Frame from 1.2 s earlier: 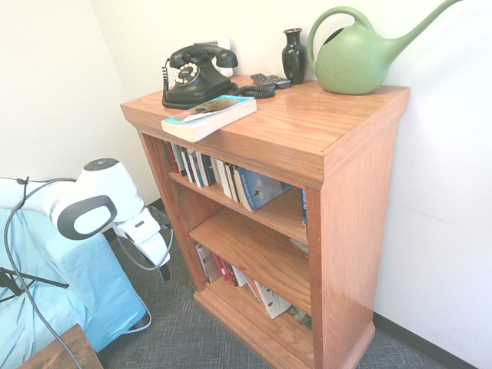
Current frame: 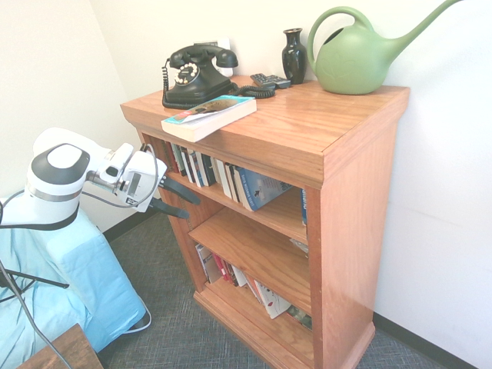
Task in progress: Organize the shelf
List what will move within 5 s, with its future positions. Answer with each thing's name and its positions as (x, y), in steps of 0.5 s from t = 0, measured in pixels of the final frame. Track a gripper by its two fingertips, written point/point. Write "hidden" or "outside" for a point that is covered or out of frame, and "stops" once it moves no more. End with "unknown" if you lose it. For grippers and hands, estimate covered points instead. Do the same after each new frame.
turquoise paperback book: (209, 115) (209, 115) (209, 115) (209, 115) (209, 115) (209, 115) (209, 115) (210, 114) (207, 108) (192, 108) (170, 131)
gripper: (196, 198)/(186, 211) (184, 156)/(187, 180) (169, 134)/(179, 162) (170, 121)/(178, 148) (188, 108)/(193, 136) (194, 108)/(199, 136) (194, 112)/(198, 132) (197, 115)/(199, 125) (199, 115)/(199, 120) (176, 108)/(177, 114) (154, 142)/(154, 146)

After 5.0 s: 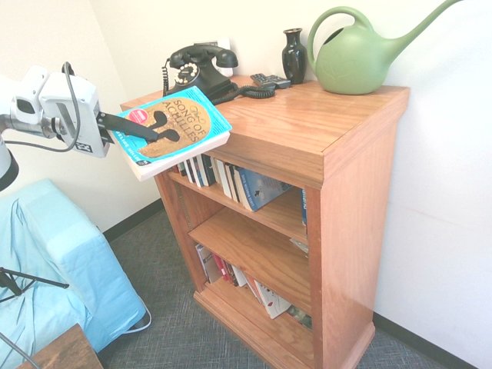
turquoise paperback book: (170, 131) (183, 196) (206, 212) (230, 228) (234, 216) (239, 209) (244, 208) (251, 203) (257, 196) (259, 193) (259, 192)
gripper: (154, 142)/(154, 146) (171, 206)/(169, 207) (197, 230)/(194, 230) (221, 234)/(217, 234) (226, 223)/(223, 224) (230, 215)/(227, 215) (234, 214)/(230, 214) (240, 210)/(237, 210) (249, 199)/(246, 199) stops

